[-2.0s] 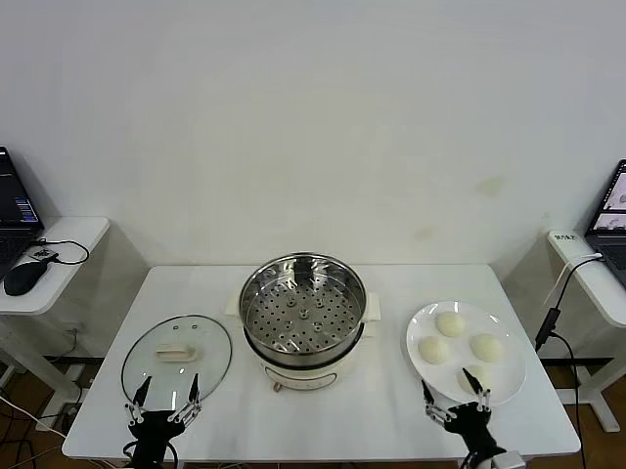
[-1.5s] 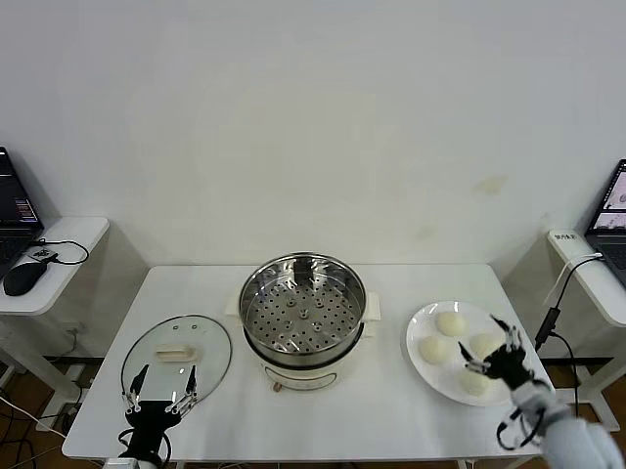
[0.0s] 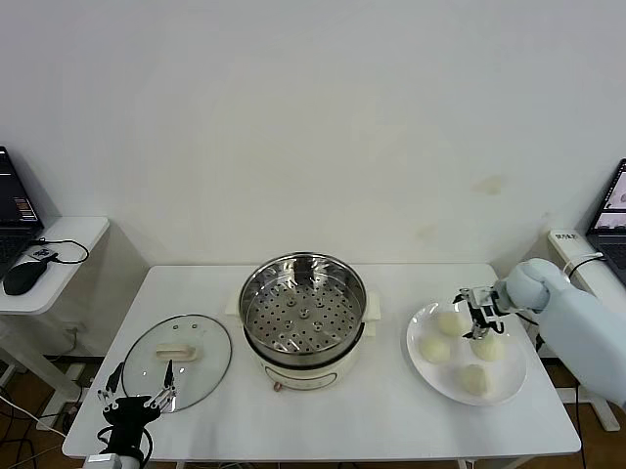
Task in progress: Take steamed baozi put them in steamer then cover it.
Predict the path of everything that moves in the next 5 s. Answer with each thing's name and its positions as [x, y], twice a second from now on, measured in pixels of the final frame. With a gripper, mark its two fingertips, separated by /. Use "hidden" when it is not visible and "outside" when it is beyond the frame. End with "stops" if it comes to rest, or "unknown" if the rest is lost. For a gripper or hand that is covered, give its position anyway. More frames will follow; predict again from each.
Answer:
white baozi: [450, 323] [450, 323] [452, 317] [454, 308] [400, 293] [347, 278] [303, 269] [300, 277] stops
robot's left gripper: [122, 364]/[169, 361] [119, 363]/[167, 360] [116, 362]/[164, 359] [118, 362]/[166, 358] [115, 357]/[163, 353] [108, 357]/[156, 352] [103, 358]/[152, 353] [102, 357]/[151, 351] [97, 355]/[147, 349] [97, 349]/[148, 344] [105, 348]/[155, 344]
robot's right gripper: [450, 308]/[458, 340] [448, 309]/[455, 337] [449, 312]/[455, 335] [448, 281]/[455, 305] [389, 232]/[398, 258] [310, 247]/[328, 270] [290, 265]/[313, 281] [290, 274]/[315, 287] [292, 257]/[321, 276] [368, 238]/[387, 271] [437, 286]/[450, 323]

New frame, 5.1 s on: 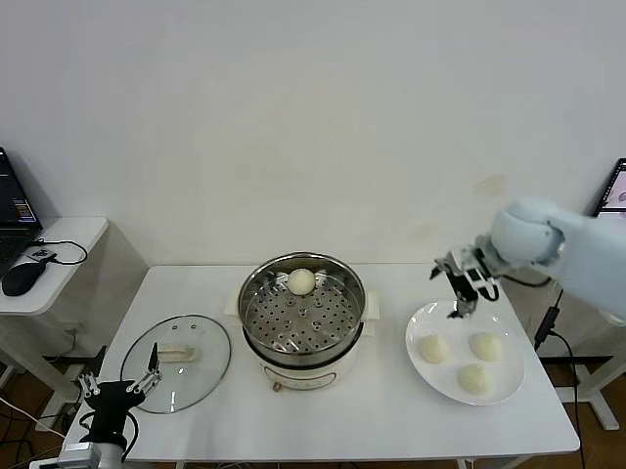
white baozi: [433, 349] [433, 349] [433, 349] [433, 349] [419, 321] [405, 292] [379, 272] [300, 281] [278, 298] [273, 304] [273, 305]
robot's right gripper: [440, 296]/[453, 332] [449, 327]/[460, 363] [440, 332]/[449, 366] [432, 335]/[438, 365] [435, 336]/[440, 360] [431, 286]/[435, 312] [356, 256]/[358, 283] [292, 275]/[293, 300] [276, 290]/[276, 315] [286, 271]/[287, 306] [379, 267]/[389, 304]

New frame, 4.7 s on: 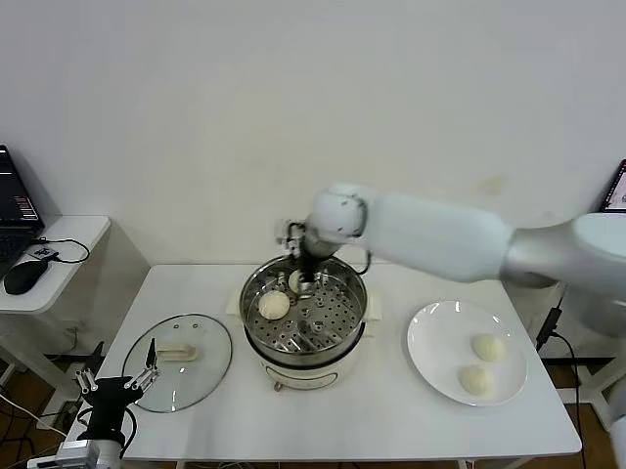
white baozi: [475, 379] [475, 379] [475, 379] [475, 379] [475, 379] [475, 379] [477, 372] [463, 325] [400, 264] [327, 288] [304, 319]
robot's left gripper: [103, 343]/[153, 340] [110, 347]/[159, 345] [117, 355]/[165, 353] [113, 356]/[161, 354] [112, 356]/[160, 353] [111, 357]/[160, 354] [111, 356]/[160, 353] [109, 352]/[158, 349] [104, 354]/[154, 350] [94, 356]/[144, 351] [88, 359]/[139, 353]
robot's right gripper: [316, 260]/[320, 295] [416, 283]/[429, 320] [462, 325]/[477, 363] [476, 354]/[492, 392] [477, 360]/[490, 397] [476, 368]/[486, 399] [476, 364]/[484, 389] [460, 305]/[466, 330] [384, 251]/[392, 277] [315, 283]/[331, 307] [296, 313]/[318, 331]

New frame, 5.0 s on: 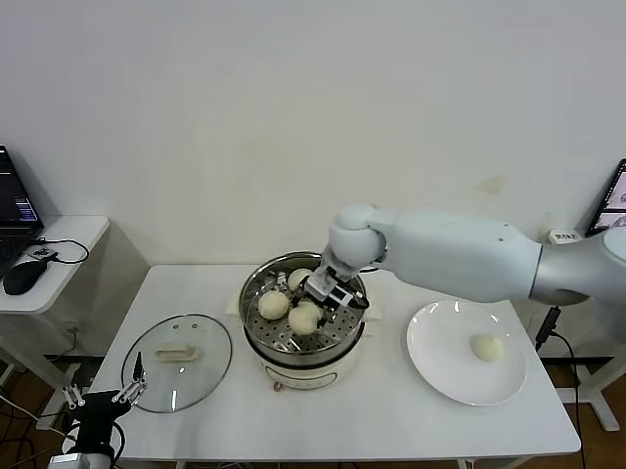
white baozi: [304, 319] [306, 328] stops
white baozi: [486, 347] [486, 347] [486, 347] [486, 347] [486, 347] [486, 347] [486, 347] [487, 341] [488, 325] [449, 283] [376, 266]
robot's left gripper: [88, 359]/[139, 353] [87, 358]/[138, 353] [80, 353]/[132, 348] [93, 348]/[143, 344] [97, 349]/[147, 346] [96, 351]/[147, 348] [94, 349]/[145, 346] [93, 351]/[144, 347] [96, 350]/[146, 346] [103, 346]/[152, 342] [99, 345]/[149, 342]
robot's right gripper: [296, 313]/[318, 331] [294, 315]/[324, 335] [314, 277]/[342, 306] [408, 269]/[422, 305] [469, 303]/[482, 339] [494, 325]/[505, 360] [491, 331]/[500, 364] [486, 335]/[492, 360] [491, 323]/[496, 346] [446, 263]/[449, 288] [365, 252]/[367, 278]

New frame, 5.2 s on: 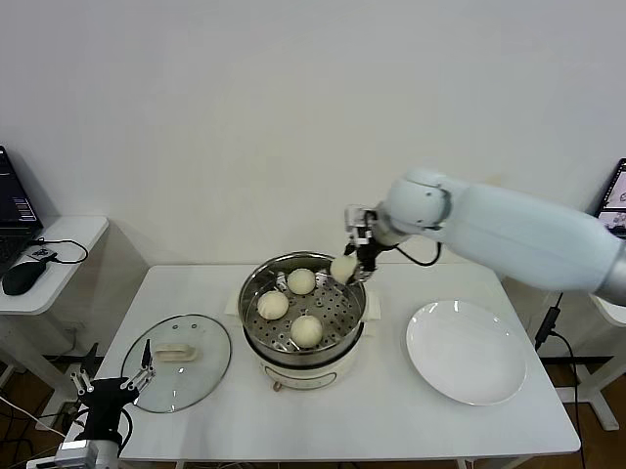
white baozi: [344, 270] [329, 289] [332, 302] stops
robot's left gripper: [97, 345]/[147, 341] [93, 343]/[144, 339] [92, 344]/[143, 340] [89, 341]/[140, 337] [91, 343]/[142, 339] [100, 346]/[150, 347] [121, 335]/[152, 356] [148, 342]/[160, 367] [161, 340]/[168, 366] [166, 330]/[173, 355] [167, 318]/[174, 343]
robot's right gripper: [343, 261]/[345, 286] [331, 283]/[333, 308] [333, 287]/[336, 315] [341, 262]/[340, 298] [366, 237]/[348, 272] [432, 251]/[397, 271] [523, 323]/[480, 328] [544, 351]/[500, 350] [551, 371]/[506, 368] [555, 383]/[510, 379] [553, 388]/[508, 385]

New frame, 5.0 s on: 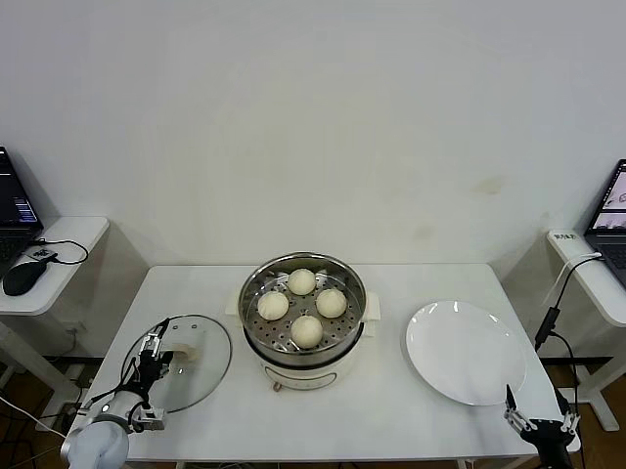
glass lid with cream handle: [176, 363] [176, 363] [175, 363] [162, 361] [131, 328] [171, 310] [230, 297] [278, 291] [300, 298] [303, 302] [304, 304]
robot's left gripper: [167, 318]/[174, 343] [166, 319]/[173, 340] [170, 327]/[173, 335] [158, 326]/[159, 328] [116, 294]/[117, 296] [155, 261]/[157, 264] [228, 248]/[229, 250] [269, 249]/[270, 251] [295, 256]/[296, 259] [301, 263]/[301, 266] [300, 263]/[300, 265]
robot's right gripper: [553, 388]/[508, 385] [549, 391]/[505, 388] [546, 391]/[502, 388] [538, 387]/[495, 387] [522, 380]/[480, 382] [505, 374]/[463, 378] [494, 369]/[452, 373] [483, 369]/[442, 375] [479, 372]/[439, 379] stops

